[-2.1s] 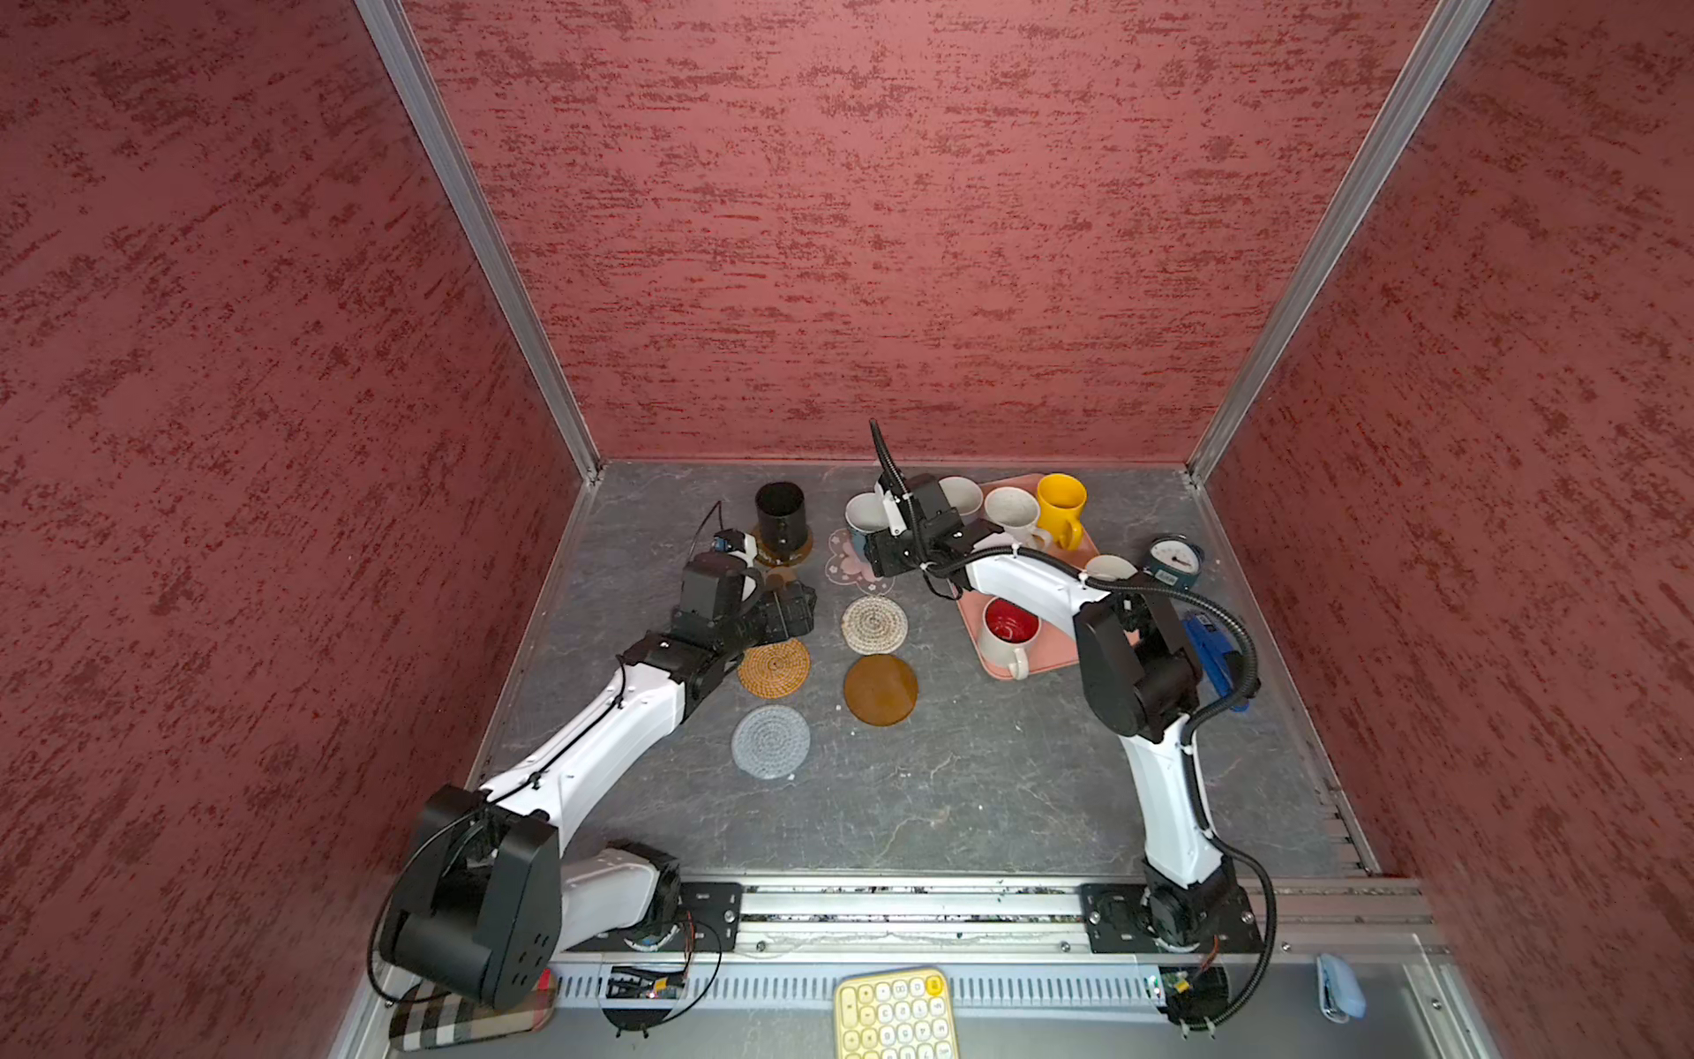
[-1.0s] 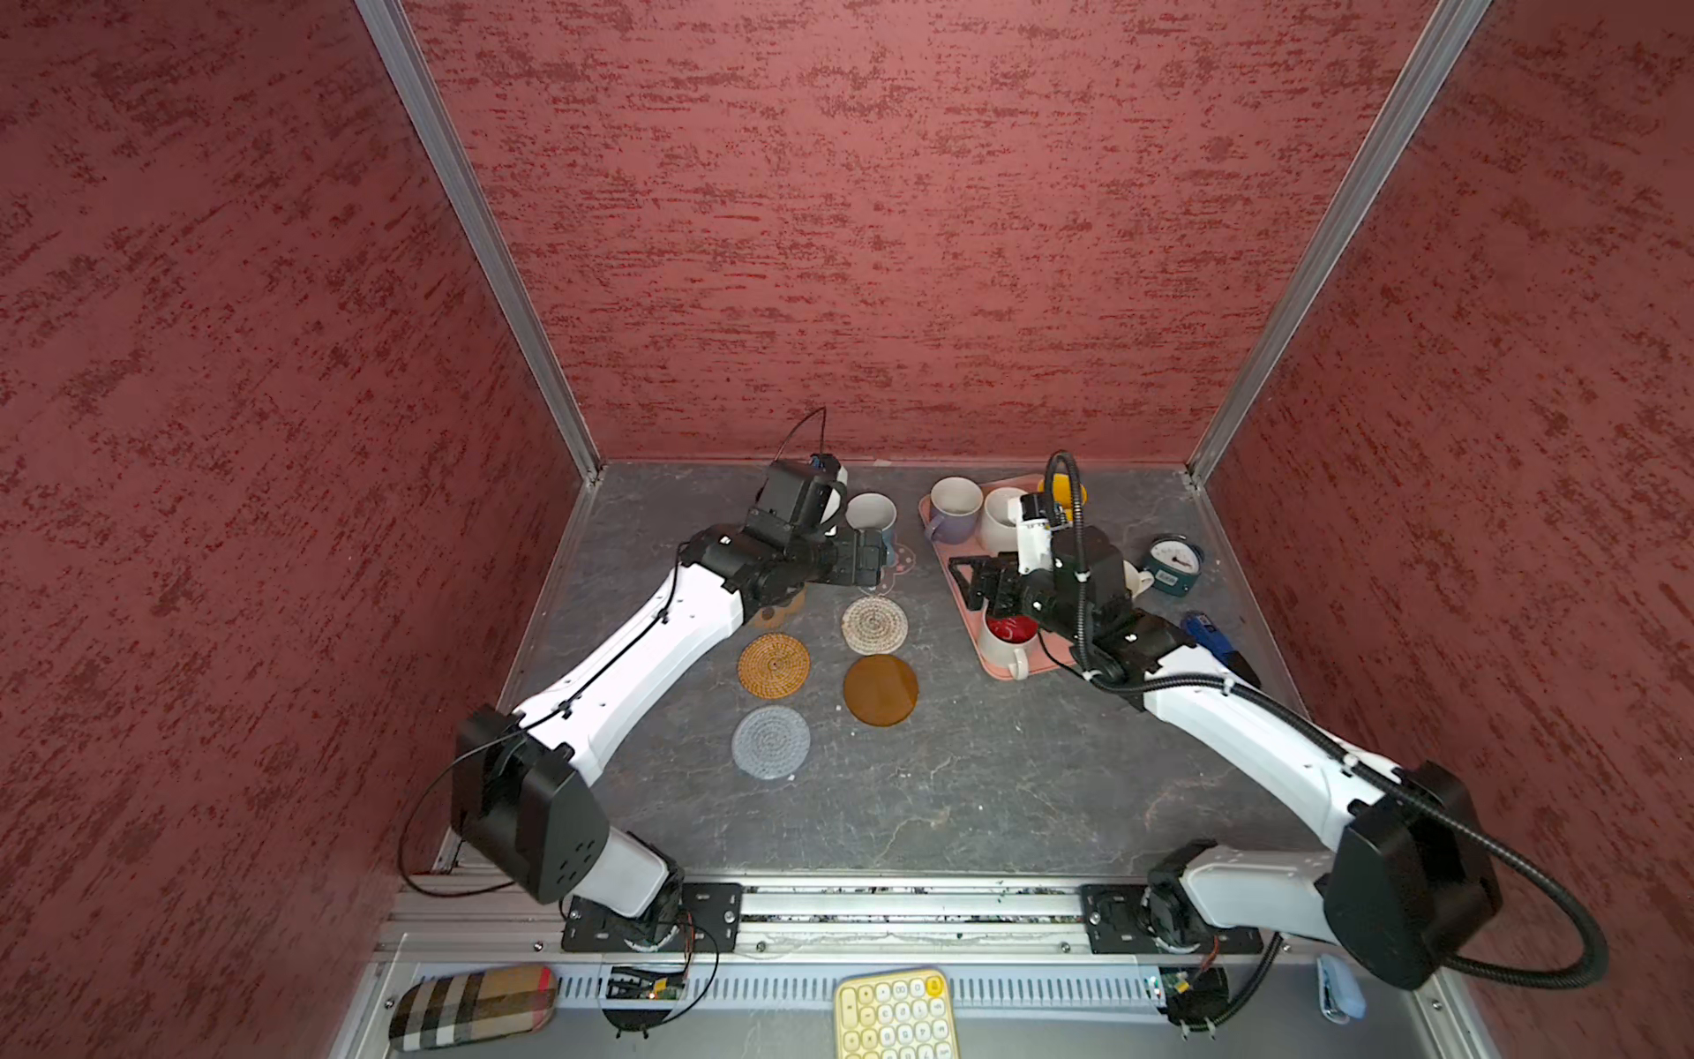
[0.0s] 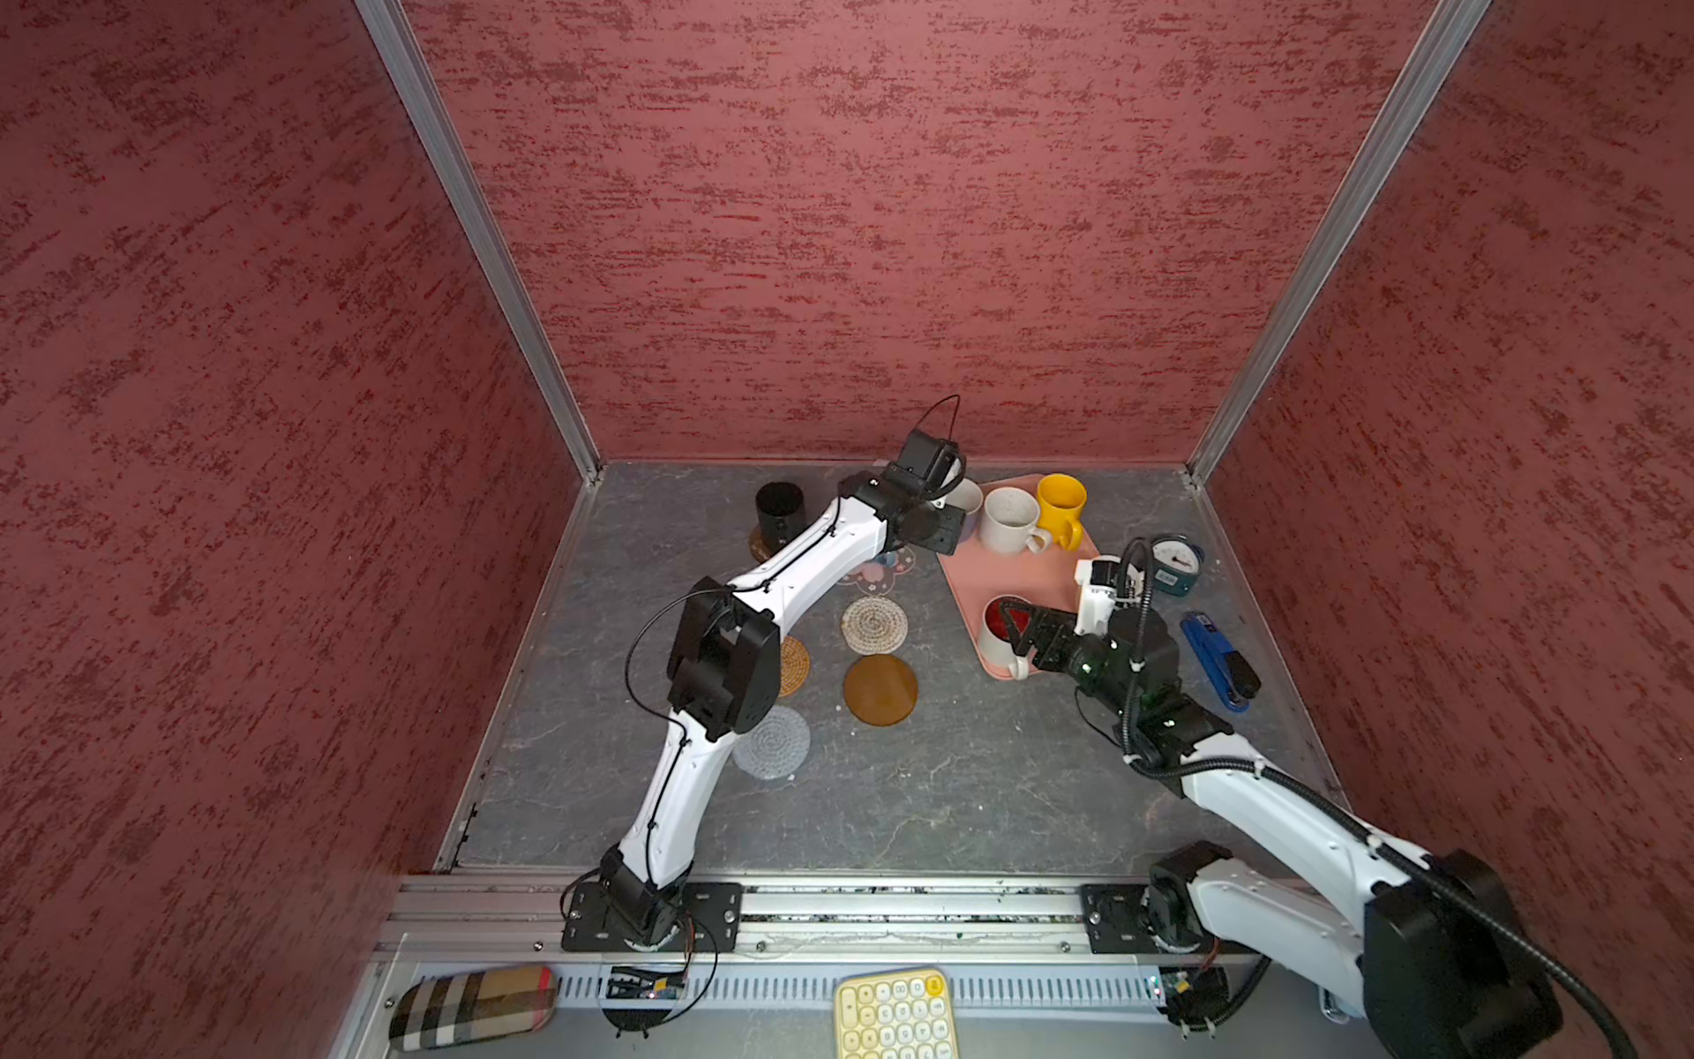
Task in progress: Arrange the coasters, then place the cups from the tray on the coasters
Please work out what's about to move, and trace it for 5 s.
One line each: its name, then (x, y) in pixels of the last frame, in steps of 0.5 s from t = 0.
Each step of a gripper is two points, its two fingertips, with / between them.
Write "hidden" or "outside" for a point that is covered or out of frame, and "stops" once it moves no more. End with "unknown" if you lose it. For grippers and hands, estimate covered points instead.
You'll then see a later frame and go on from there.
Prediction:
lavender mug: (956, 508) (956, 508) (956, 508) (956, 508) (956, 508) (956, 508) (958, 506) (959, 494) (961, 477) (916, 498) (823, 535)
robot's left gripper: (923, 520)/(957, 532) (923, 523)/(950, 531) (924, 525)/(948, 532) (935, 529)/(955, 536) (937, 528)/(952, 534) (946, 530)/(953, 532) (946, 529)/(953, 532) (942, 514)/(949, 518) (940, 498)/(949, 501) (894, 527)/(904, 531) (814, 572)/(824, 573)
robot's right gripper: (1003, 603)/(1041, 611) (999, 600)/(1035, 610) (996, 601)/(1032, 611) (996, 601)/(1032, 611) (996, 599)/(1032, 609) (998, 598)/(1034, 607) (1001, 594)/(1037, 603) (1004, 595)/(1041, 604) (1005, 588)/(1044, 596) (969, 589)/(1011, 596) (907, 598)/(950, 599)

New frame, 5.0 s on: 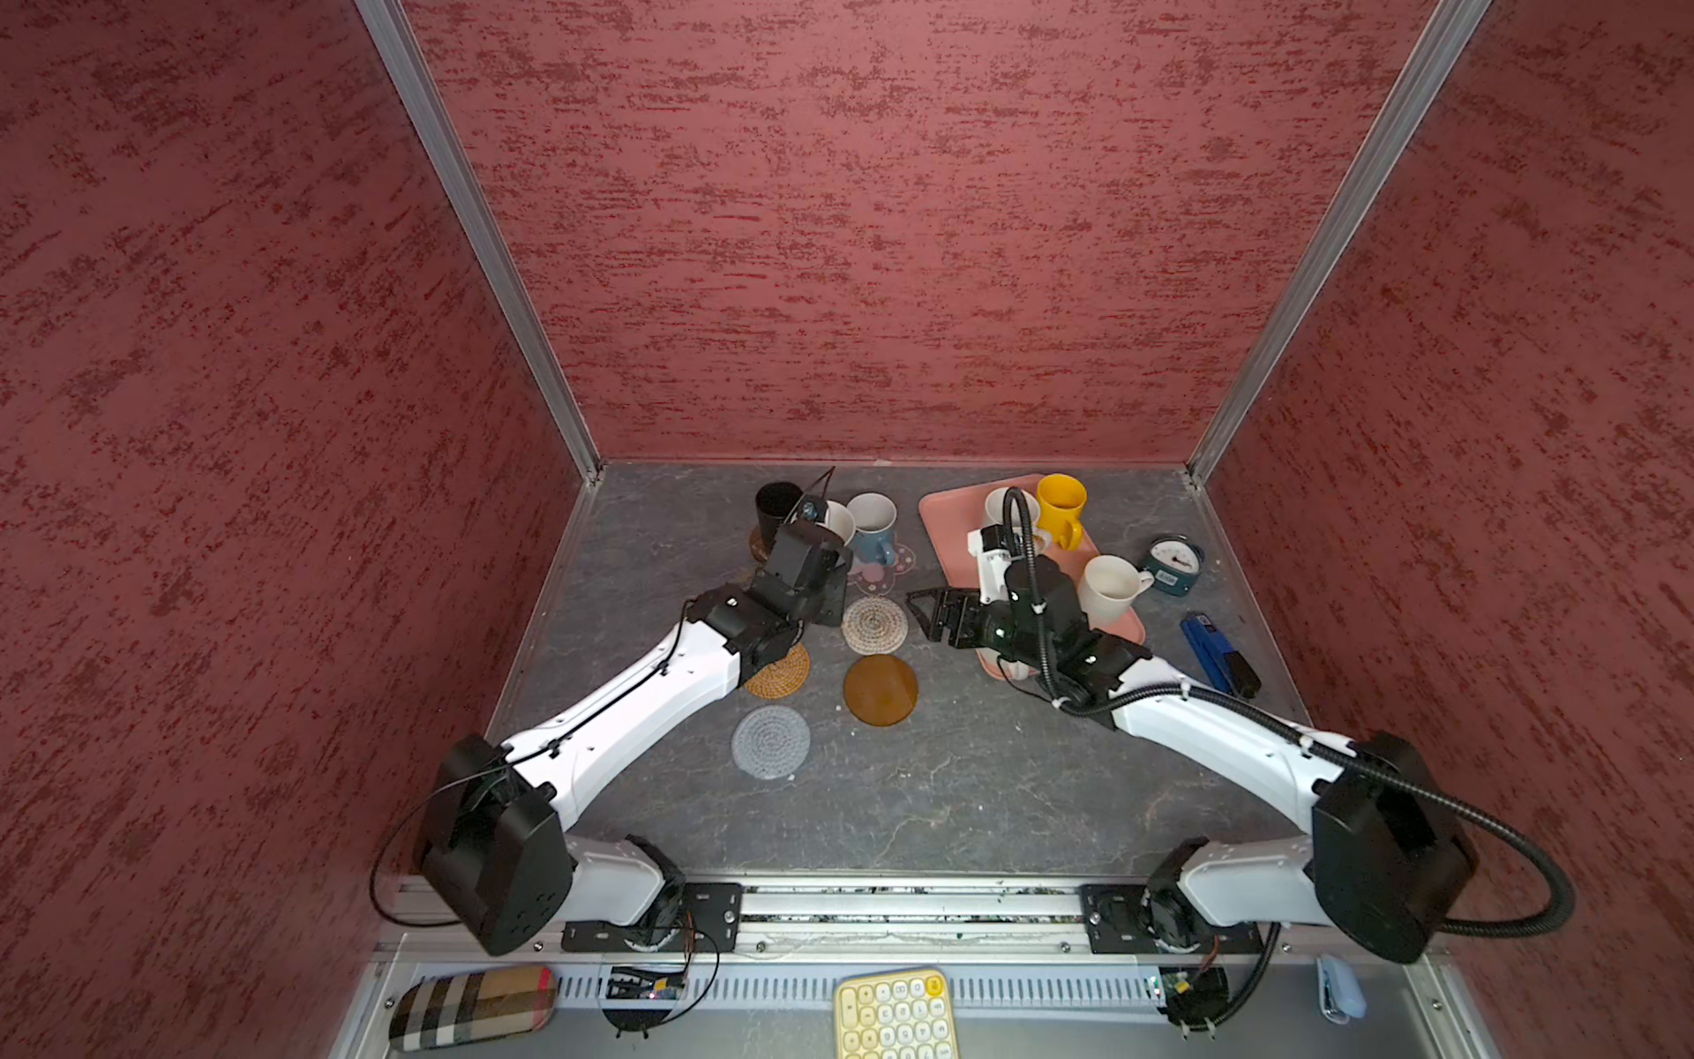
lavender mug: (823, 535) (761, 567) stops
robot's left gripper: (814, 572)/(824, 573) (752, 610)/(762, 609) (753, 604)/(763, 602) (755, 604)/(764, 603) (763, 593)/(772, 592) (764, 598)/(773, 597) (765, 598)/(774, 597) (755, 595)/(786, 590) (736, 584)/(792, 575) (766, 601)/(832, 599) (795, 598)/(859, 600)
robot's right gripper: (907, 598)/(950, 599) (872, 593)/(915, 591) (862, 600)/(905, 598) (856, 596)/(899, 591) (856, 594)/(899, 589) (857, 592)/(899, 588) (857, 592)/(898, 587) (858, 595)/(900, 591) (869, 579)/(912, 573) (922, 558)/(974, 552) (998, 539)/(1049, 547)

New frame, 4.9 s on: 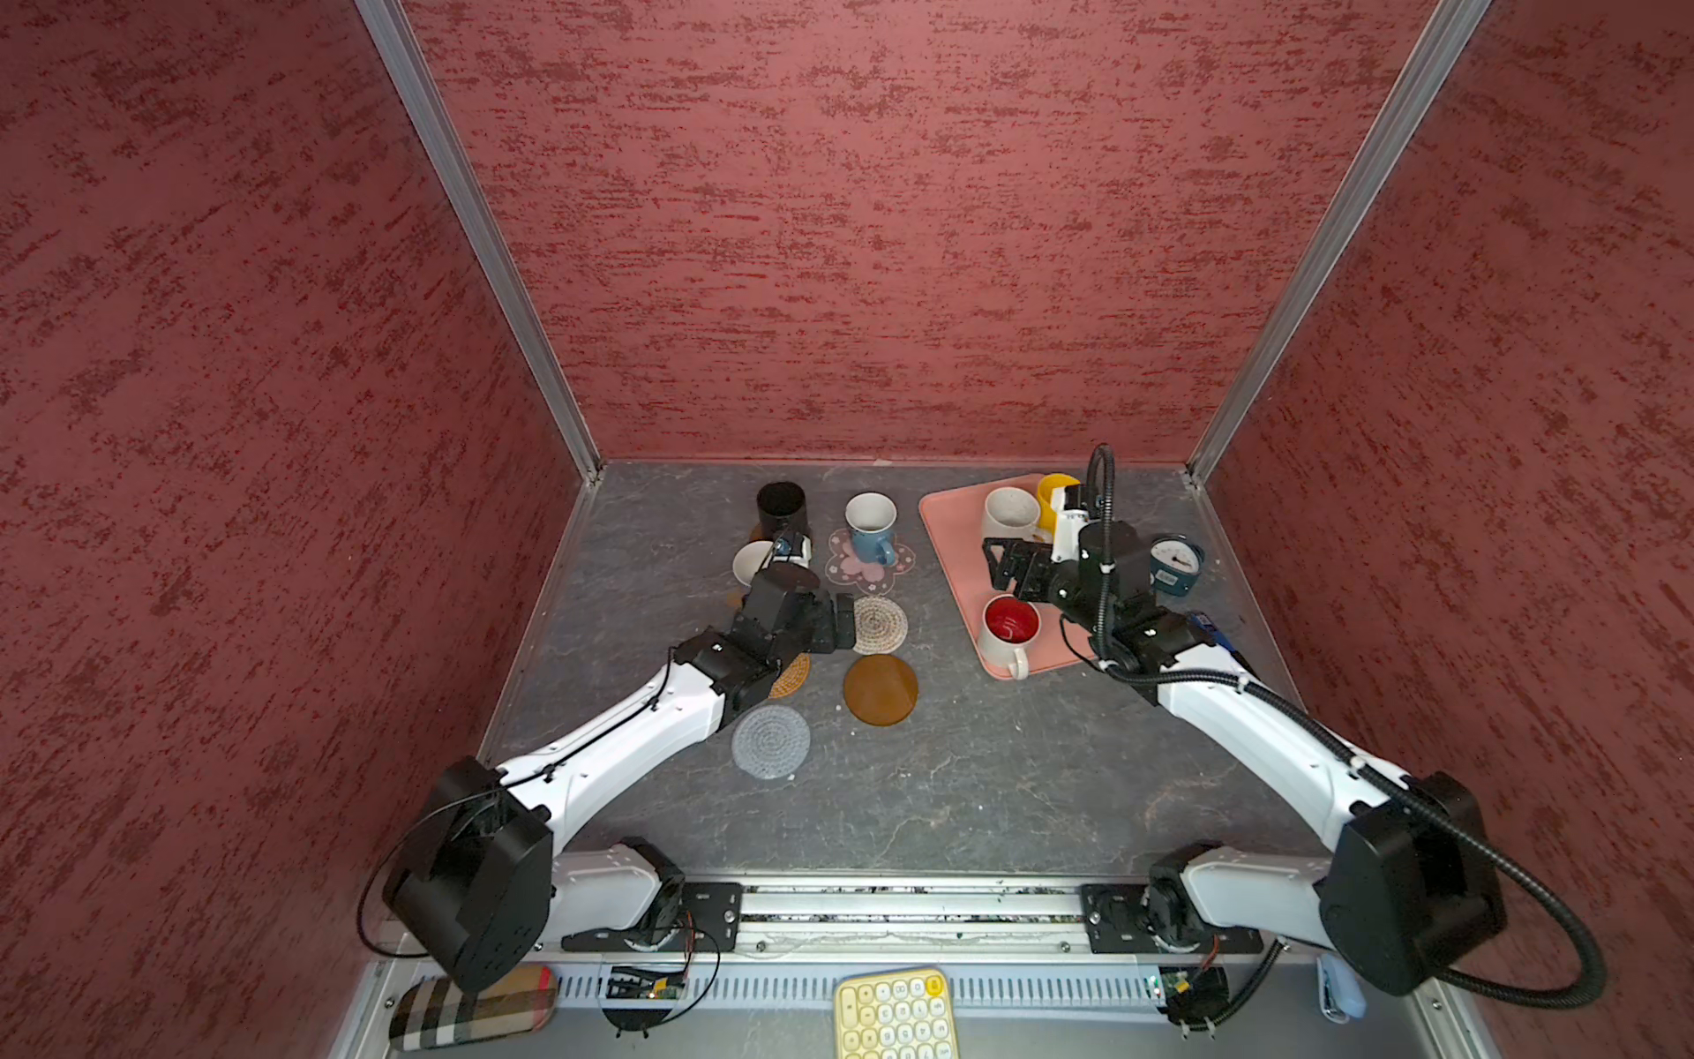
robot's left gripper: (787, 602)/(852, 603) (836, 569)/(896, 573) (861, 565)/(918, 569) (876, 564)/(934, 573) (876, 563)/(934, 573) (875, 563)/(933, 573) (875, 563)/(933, 573) (872, 562)/(930, 572) stops
robot's right gripper: (985, 543)/(1037, 549) (1015, 532)/(1061, 548) (1023, 521)/(1069, 536) (1015, 515)/(1059, 526) (1009, 526)/(1052, 536) (1004, 528)/(1042, 536) (990, 537)/(1027, 542) (997, 538)/(1026, 540) stops

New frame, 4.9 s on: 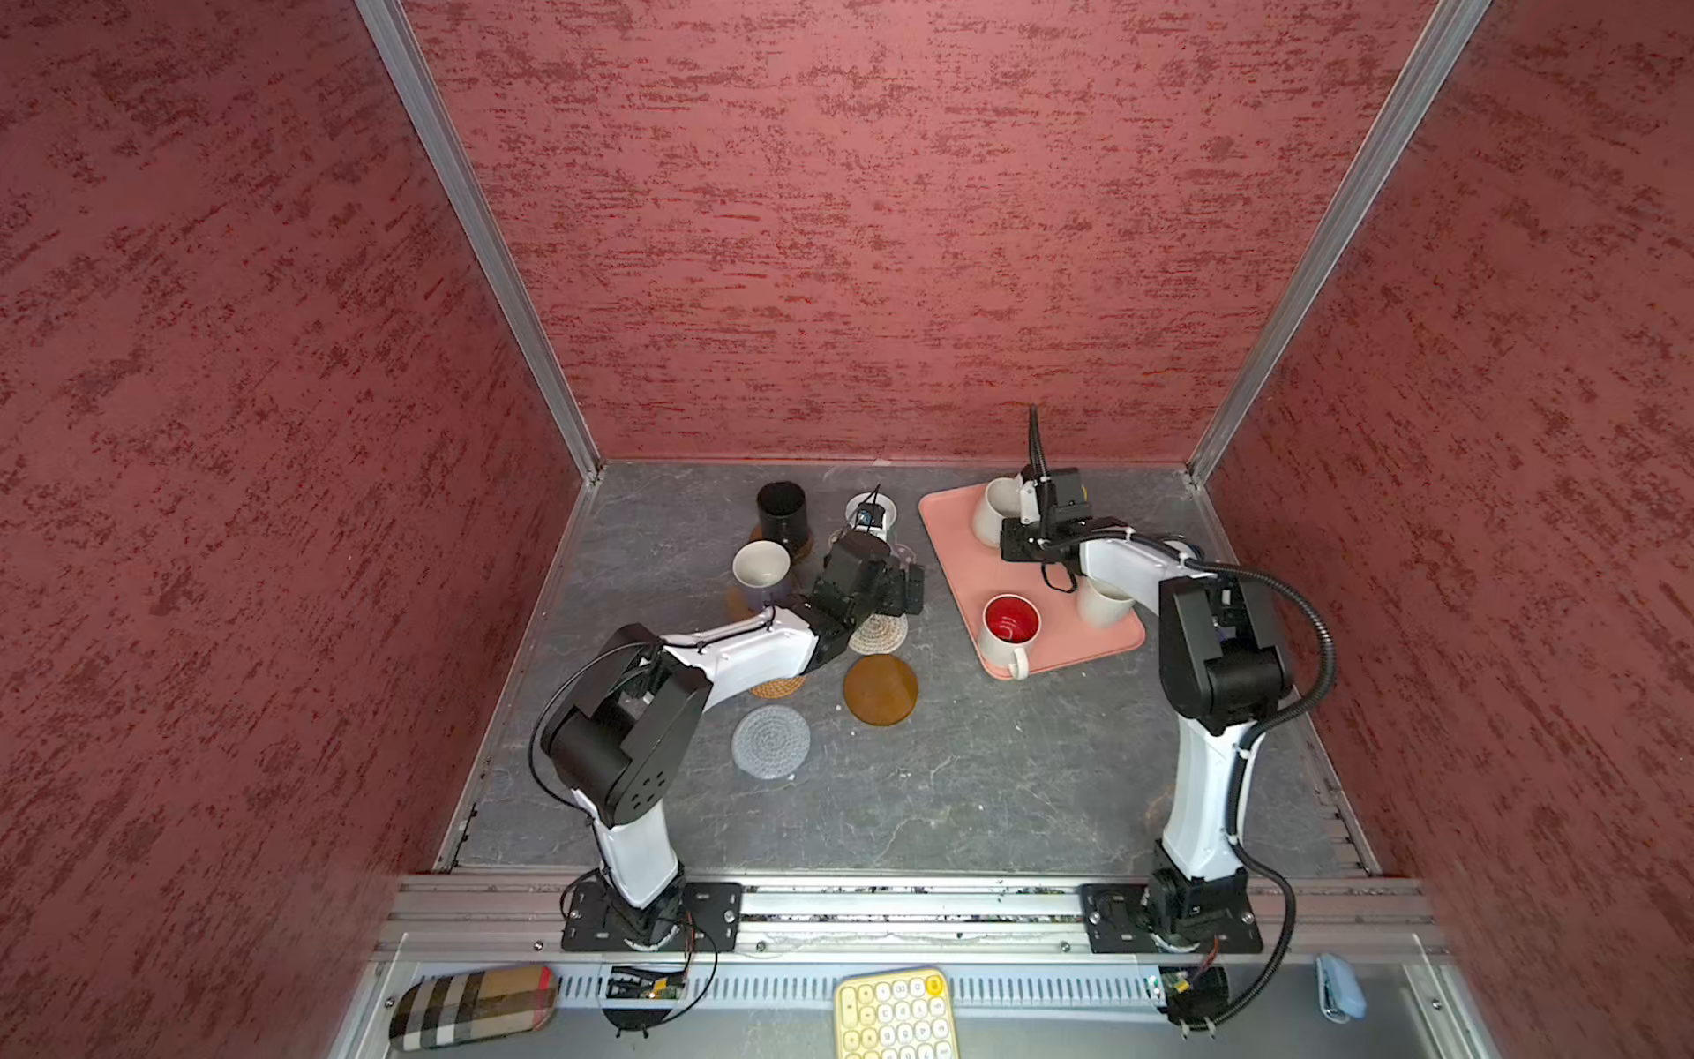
white speckled mug: (1003, 511) (993, 511) (969, 495) (939, 529) (910, 562) (884, 588) (881, 601) stops
robot's left gripper: (863, 562)/(923, 571) (855, 562)/(915, 570) (835, 551)/(899, 557) (800, 576)/(868, 579) (772, 614)/(842, 617) (757, 633)/(828, 634) stops
robot's right gripper: (1007, 538)/(1016, 539) (993, 536)/(1002, 536) (976, 525)/(985, 524) (961, 547)/(971, 544) (923, 601)/(932, 597) (904, 621)/(913, 616) (900, 633)/(909, 628) stops

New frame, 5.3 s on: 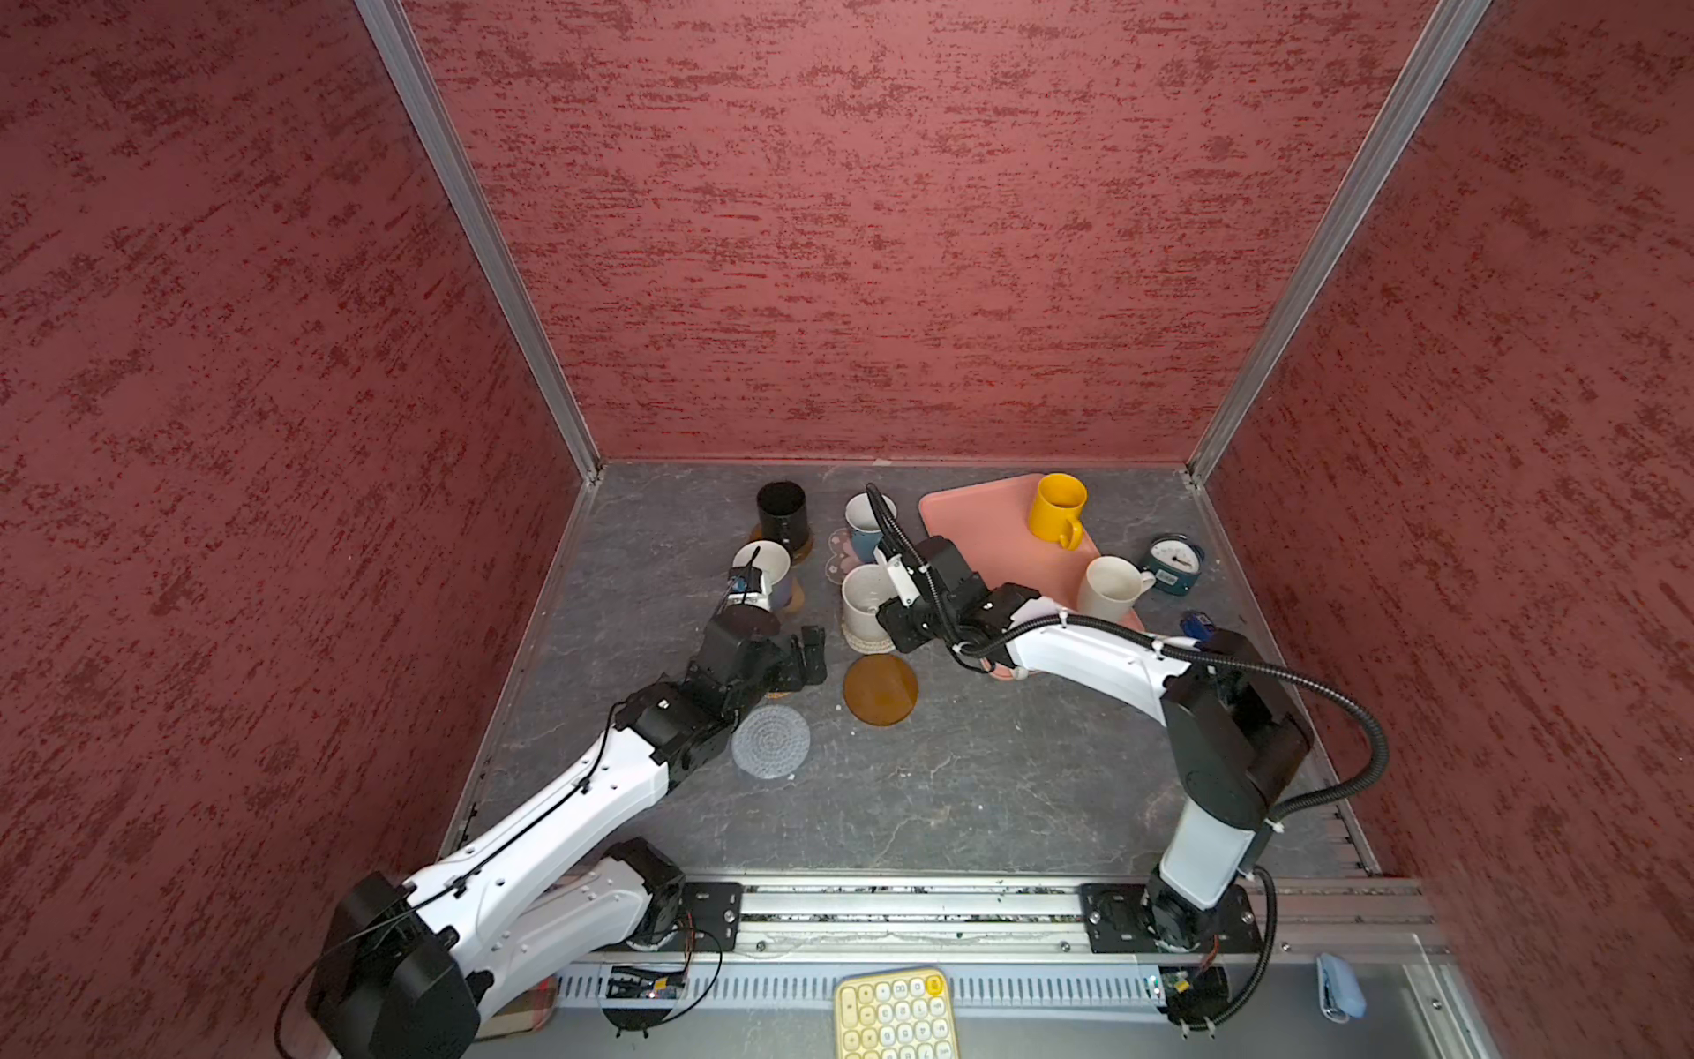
robot's left gripper: (756, 636)/(822, 632) (790, 619)/(857, 622) (868, 613)/(936, 628) (931, 627)/(993, 648) (959, 640)/(1020, 663) (975, 649)/(1033, 673) (977, 648)/(1028, 668) (983, 645)/(1011, 655) (984, 647)/(1001, 653) stops
robot's right gripper: (882, 617)/(906, 603) (902, 605)/(931, 592) (992, 601)/(1024, 599) (1051, 596)/(1086, 611) (1105, 598)/(1139, 631) (1111, 602)/(1144, 637) (1111, 599)/(1144, 633) (1109, 594)/(1141, 628) (1104, 591)/(1137, 625) (1091, 590)/(1128, 626) (1086, 590)/(1122, 623)

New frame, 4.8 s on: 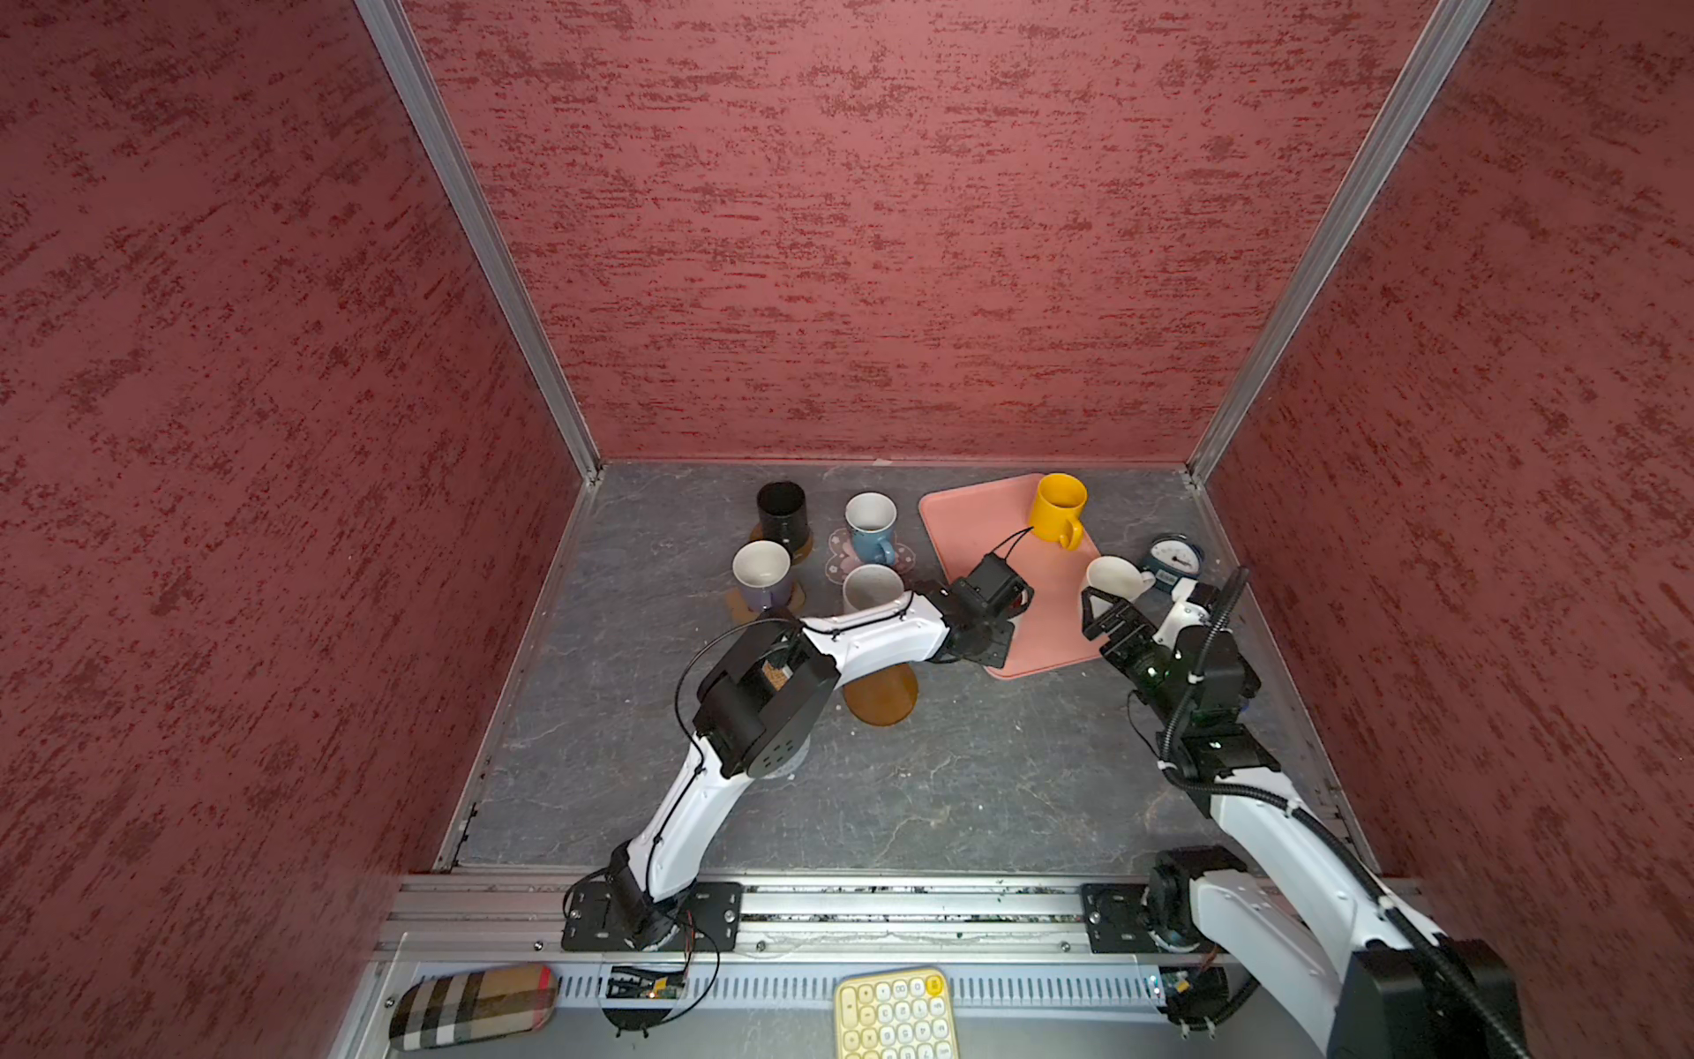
white mug with red interior: (1006, 620) (1010, 620) (1005, 623) (975, 633) (924, 632) (872, 635) (832, 641) (806, 648) (785, 654) stops
robot's left gripper: (983, 641)/(992, 644) (981, 641)/(990, 645) (977, 640)/(986, 644) (939, 653)/(949, 658) (897, 663)/(906, 668) (860, 671)/(870, 675) (805, 678)/(816, 680) (768, 689)/(779, 689) stops
robot's right gripper: (1087, 590)/(1123, 623) (1091, 585)/(1128, 614) (1099, 582)/(1139, 606) (1079, 580)/(1119, 597) (1010, 588)/(1054, 598) (964, 580)/(1012, 586) (925, 579)/(976, 581) (904, 580)/(954, 582) (893, 579)/(944, 579) stops

